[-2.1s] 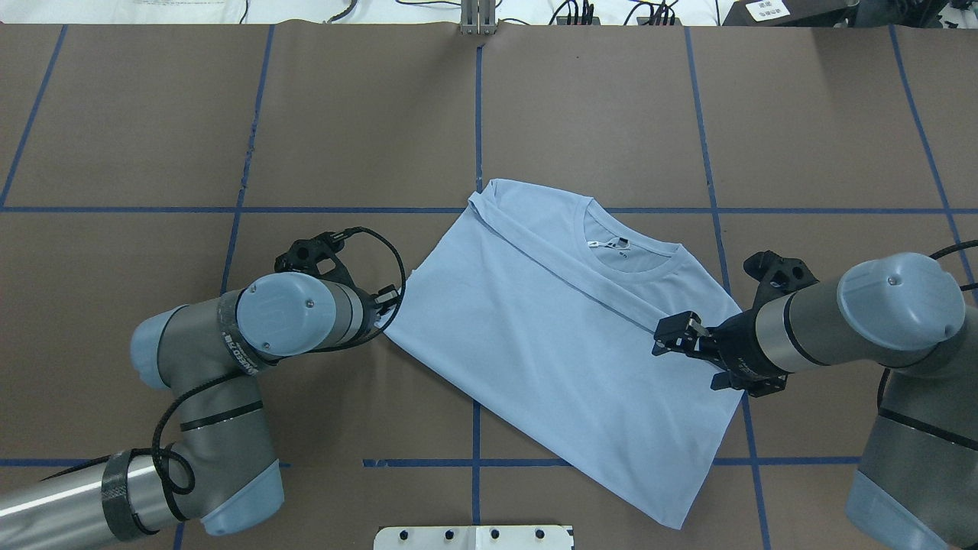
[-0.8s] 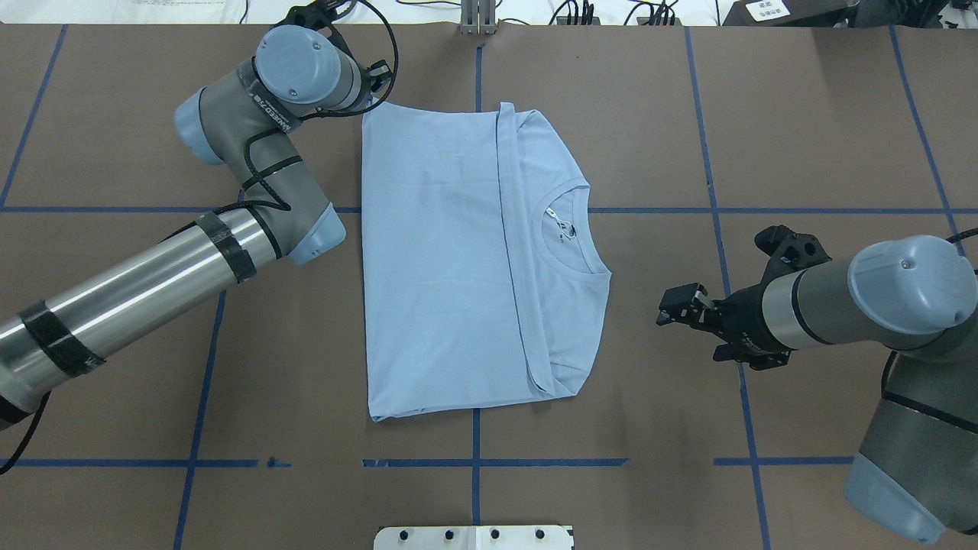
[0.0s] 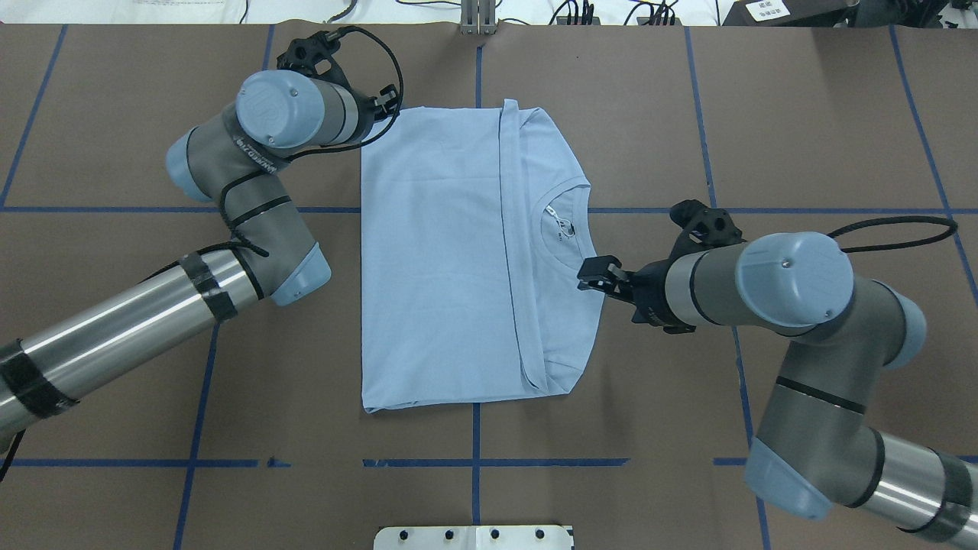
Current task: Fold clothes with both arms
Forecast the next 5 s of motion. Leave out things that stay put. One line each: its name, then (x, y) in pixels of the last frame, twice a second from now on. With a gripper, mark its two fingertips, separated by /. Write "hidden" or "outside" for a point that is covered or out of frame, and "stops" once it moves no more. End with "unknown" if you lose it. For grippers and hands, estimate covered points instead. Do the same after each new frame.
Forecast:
light blue t-shirt: (472, 257) (472, 257) (472, 257) (472, 257) (472, 257) (472, 257) (480, 263) (494, 277) stops
robot's left gripper: (365, 128)/(394, 112) (365, 176)/(393, 160) (357, 184)/(385, 168) (354, 186)/(382, 170) (351, 188)/(379, 172) (348, 189)/(376, 174) (351, 188)/(379, 172) (357, 186)/(384, 170) stops
robot's right gripper: (582, 285)/(632, 315) (502, 317)/(557, 336) (502, 367)/(544, 363) (521, 381)/(546, 366) (528, 389)/(542, 380) (538, 383)/(539, 382) (571, 380)/(572, 380) (606, 395)/(607, 394) (613, 401)/(625, 397) (588, 377)/(622, 364) (571, 346)/(599, 337)

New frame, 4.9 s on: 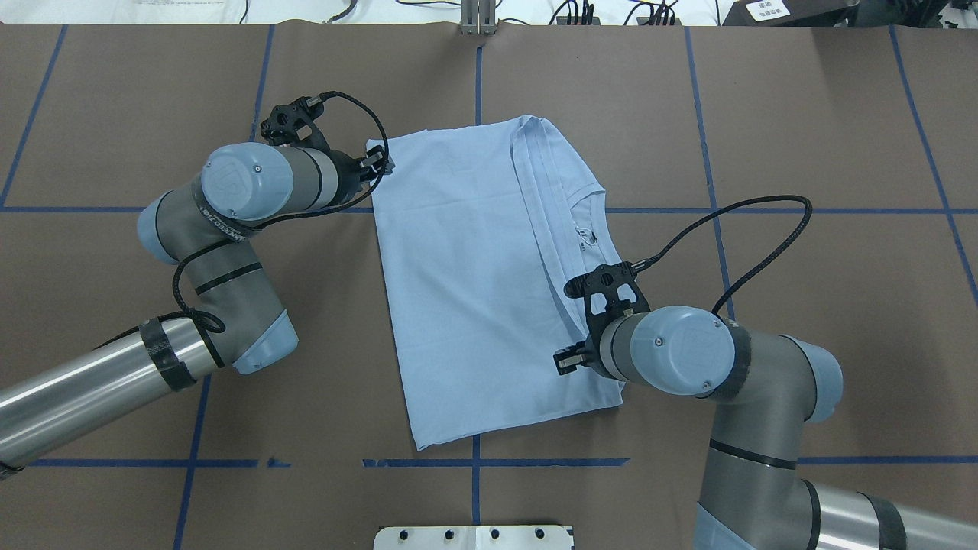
robot's left gripper: (361, 183)/(389, 167) (362, 183)/(389, 167) (362, 182)/(390, 167) (363, 183)/(390, 167) (364, 182)/(392, 166) (368, 178)/(395, 162) (384, 164)/(412, 145) (391, 155)/(420, 135) stops
robot's right gripper: (571, 348)/(599, 339) (584, 338)/(588, 336) (593, 328)/(594, 328) (617, 331)/(617, 331) (625, 334)/(626, 334) (611, 337)/(640, 329) (594, 337)/(647, 339) (595, 349)/(647, 364) (607, 354)/(653, 373) (611, 360)/(653, 377) (618, 365)/(646, 377)

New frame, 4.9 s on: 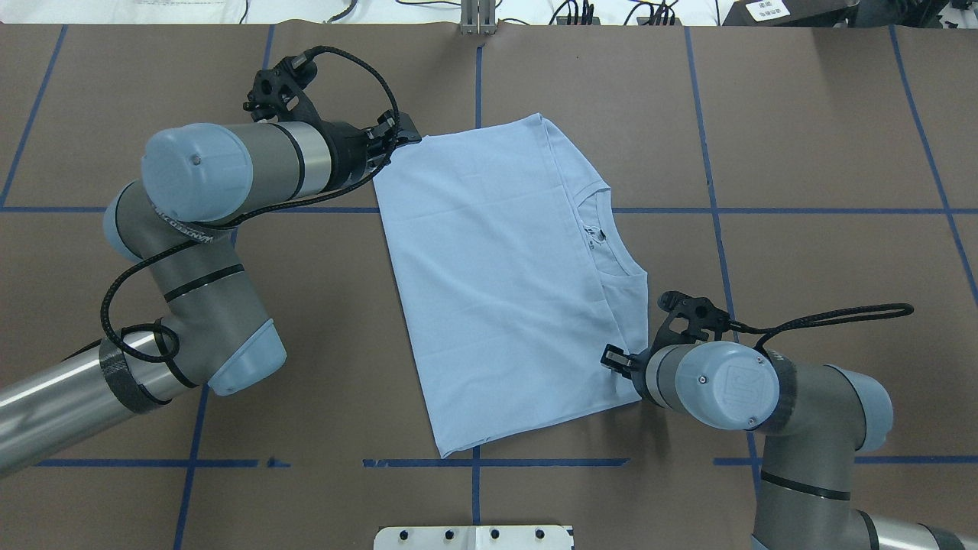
light blue t-shirt: (510, 287) (510, 287) (509, 288) (508, 296) (507, 305) stops
robot's left gripper: (389, 153)/(417, 133) (388, 152)/(416, 131) (386, 166)/(414, 145) (375, 219)/(404, 192) (383, 337)/(414, 305) (380, 443)/(414, 413) (380, 488)/(414, 459) (381, 474)/(412, 447) (383, 465)/(412, 440) (382, 466)/(409, 443) (382, 467)/(404, 448)
robot's right gripper: (616, 364)/(648, 378) (629, 370)/(632, 371) (618, 382)/(621, 383) (599, 426)/(601, 427) (594, 437)/(597, 438) stops

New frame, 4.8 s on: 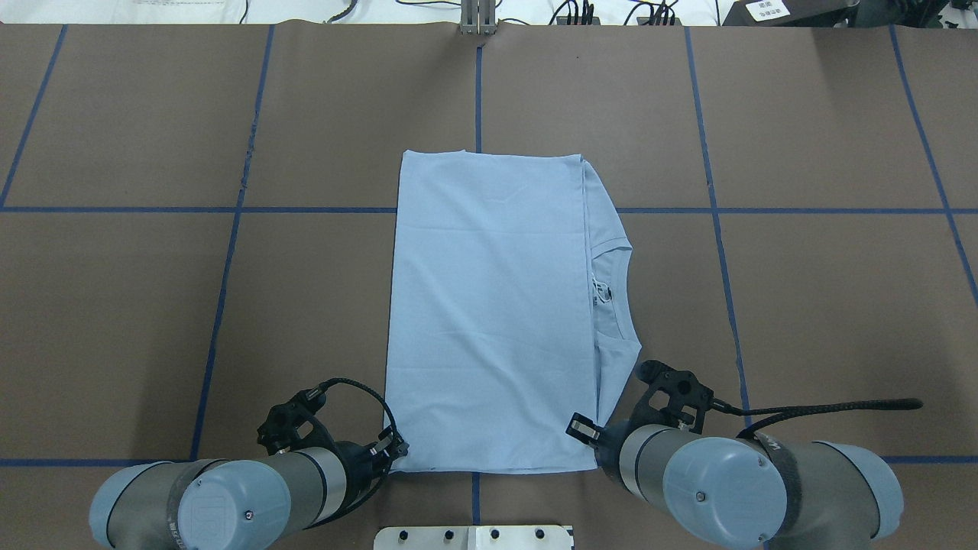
light blue t-shirt: (506, 313) (506, 313) (506, 313) (509, 320) (512, 327) (512, 317) (515, 276) (514, 262) stops
robot's left gripper: (381, 467)/(406, 445) (387, 465)/(402, 452) (401, 459)/(402, 458) (405, 460)/(406, 459) (406, 462)/(407, 461) (416, 388)/(417, 387) (412, 283)/(413, 282) (410, 235)/(411, 234) (404, 207)/(405, 206) (411, 193)/(412, 193) (367, 154)/(395, 143)
robot's right gripper: (591, 436)/(593, 438) (591, 435)/(593, 436) (591, 434)/(593, 436) (597, 438)/(600, 439) (618, 431)/(620, 433) (607, 355)/(610, 357) (597, 248)/(599, 249) (591, 204)/(593, 205) (584, 195)/(586, 196) (584, 191)/(587, 192) (578, 136)/(608, 151)

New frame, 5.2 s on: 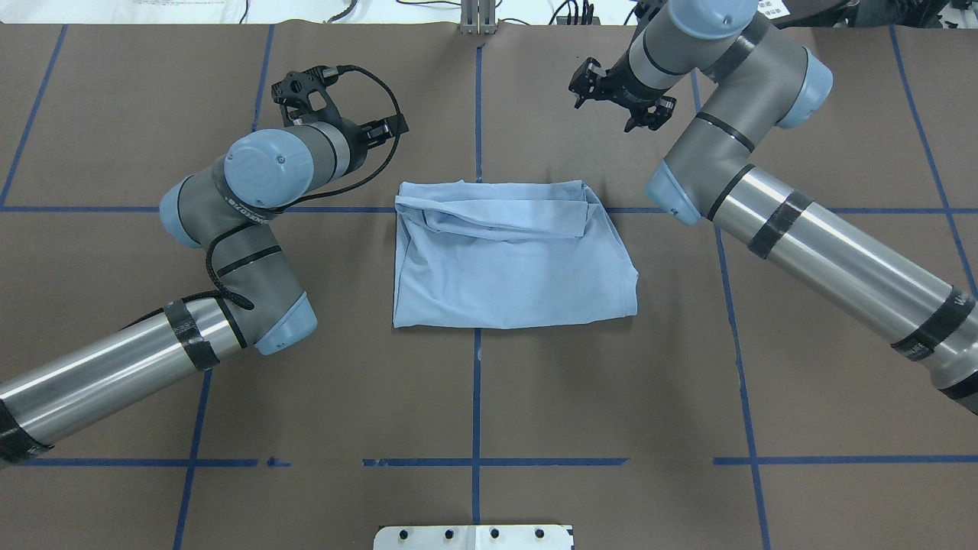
robot's left gripper: (353, 143)/(399, 126) (367, 126)/(416, 107) (352, 104)/(400, 81) (352, 107)/(398, 81) (354, 109)/(400, 82) (354, 109)/(400, 81) (363, 121)/(409, 94) (418, 165)/(448, 149) (460, 203)/(460, 203) (464, 214)/(464, 214) (459, 216)/(459, 216)
robot's right gripper: (580, 107)/(623, 128) (542, 156)/(578, 174) (517, 230)/(517, 230) (513, 246)/(513, 246) (513, 237)/(513, 237) (531, 199)/(531, 199) (543, 122)/(543, 122) (580, 103)/(580, 103) (585, 125)/(585, 125) (559, 196)/(559, 196) (551, 208)/(551, 208)

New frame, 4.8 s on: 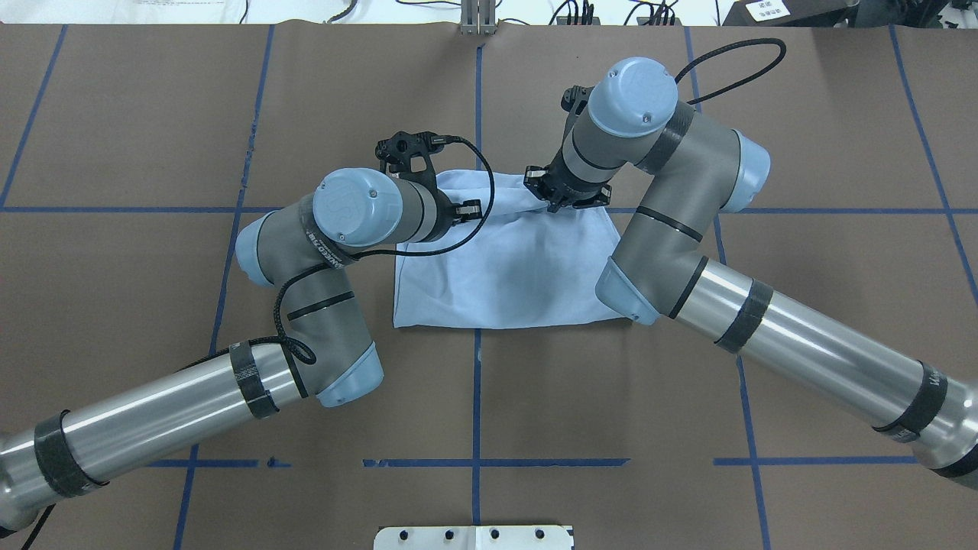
robot's left gripper: (460, 216)/(460, 216) (452, 210)/(452, 210) (428, 155)/(428, 155) (391, 106)/(392, 106) (390, 101)/(390, 101) (429, 171)/(429, 171) (445, 233)/(446, 233) (446, 231)/(446, 231) (442, 202)/(442, 202) (399, 136)/(399, 136) (323, 91)/(323, 91)
robot's right gripper: (552, 207)/(552, 207) (554, 210)/(554, 210) (562, 195)/(562, 195) (596, 151)/(596, 151) (639, 130)/(639, 130) (695, 125)/(695, 125) (726, 119)/(726, 119) (770, 149)/(770, 149) (788, 164)/(788, 164) (790, 166)/(790, 166) (809, 167)/(809, 167)

